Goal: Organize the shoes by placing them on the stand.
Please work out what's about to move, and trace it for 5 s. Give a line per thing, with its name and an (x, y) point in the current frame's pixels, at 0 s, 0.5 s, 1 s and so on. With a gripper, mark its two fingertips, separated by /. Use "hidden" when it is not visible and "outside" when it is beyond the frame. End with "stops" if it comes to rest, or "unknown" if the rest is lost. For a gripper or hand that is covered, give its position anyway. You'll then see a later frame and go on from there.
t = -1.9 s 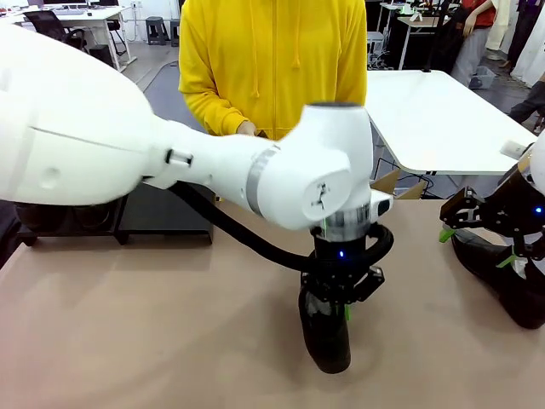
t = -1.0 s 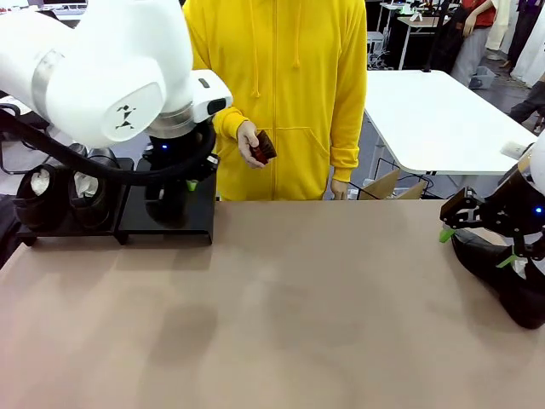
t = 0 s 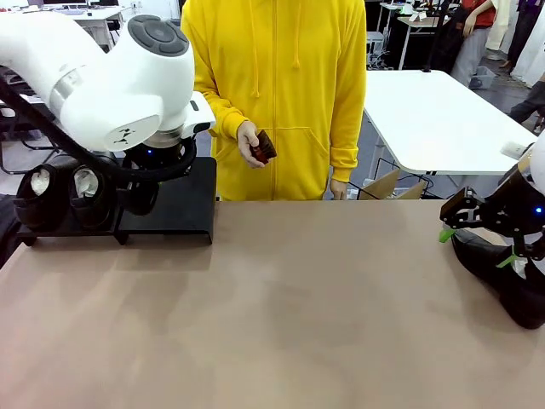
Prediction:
black leather shoe: (146, 171) (146, 169) (145, 181) (141, 187) stops
robot's left gripper: (161, 178)/(159, 177) (159, 174)/(157, 174) (159, 184)/(157, 183) (155, 188)/(151, 187) (162, 189)/(142, 184) (173, 186)/(136, 178) (173, 188)/(135, 179) (183, 185)/(144, 175) (197, 195)/(153, 189) (187, 214)/(143, 208) (199, 218)/(155, 210)
robot's right gripper: (492, 262)/(442, 238) (492, 262)/(442, 238) (492, 262)/(442, 238) (492, 262)/(442, 238) (492, 262)/(442, 238) (492, 262)/(442, 238) (492, 262)/(442, 238) (492, 262)/(442, 238) (492, 262)/(442, 238) (492, 262)/(442, 238) (510, 269)/(458, 253)

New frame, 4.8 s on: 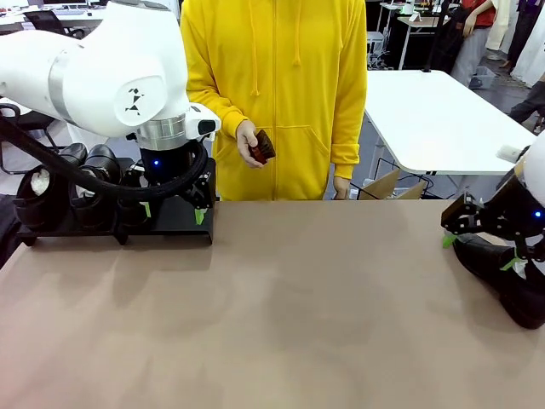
black leather shoe: (503, 277) (503, 277) (503, 277) (503, 277) (503, 277) (503, 277) (503, 276) (502, 276) (511, 282) (481, 248) (425, 257)
robot's right gripper: (494, 264)/(444, 241) (541, 261)/(490, 256) (542, 259)/(491, 256) (527, 267)/(482, 267) (508, 265)/(467, 267) (501, 278)/(464, 282) (497, 283)/(475, 285) (492, 283)/(489, 283) (497, 285)/(495, 285) (477, 234)/(474, 233) (343, 269)/(341, 268)

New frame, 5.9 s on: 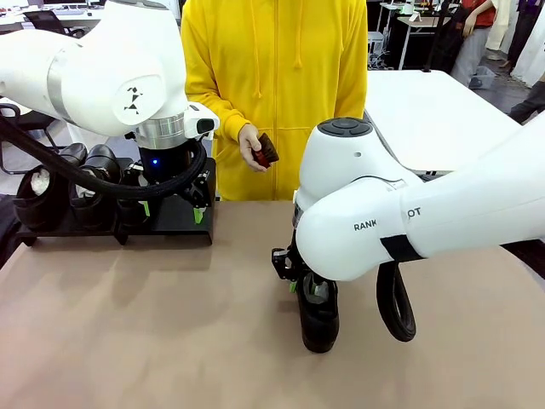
robot's left gripper: (198, 217)/(154, 210) (198, 217)/(154, 210) (198, 217)/(154, 210) (198, 217)/(154, 210) (198, 217)/(154, 209) (223, 230)/(178, 227) (285, 264)/(240, 265) (306, 274)/(261, 269) (311, 286)/(267, 281) (314, 300)/(270, 298) (308, 308)/(276, 306)
robot's right gripper: (309, 291)/(294, 289) (321, 278)/(285, 271) (328, 279)/(283, 271) (327, 279)/(283, 271) (344, 270)/(298, 261) (439, 263)/(393, 240) (422, 264)/(374, 245) stops

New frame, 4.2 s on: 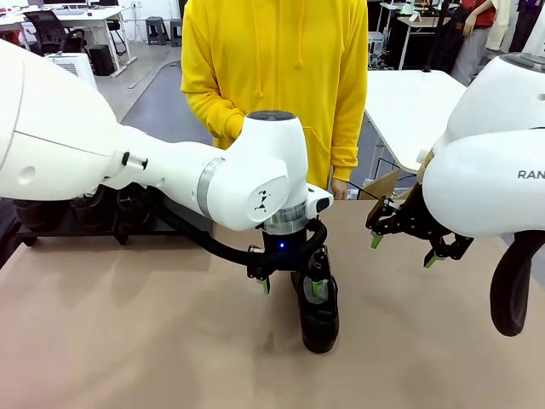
black leather shoe: (316, 296) (316, 296) (314, 296) (309, 293) (301, 275) (232, 193) (181, 162) (183, 170) (184, 177) (185, 184) (185, 185)
robot's left gripper: (314, 289)/(271, 286) (312, 306)/(271, 304) (304, 308)/(281, 306) (296, 303)/(293, 303) (286, 287)/(284, 287) (218, 208)/(216, 208) (164, 175)/(162, 175) (168, 181)/(166, 181) (171, 186)/(170, 187) (178, 186)/(166, 187) (190, 174)/(159, 174)

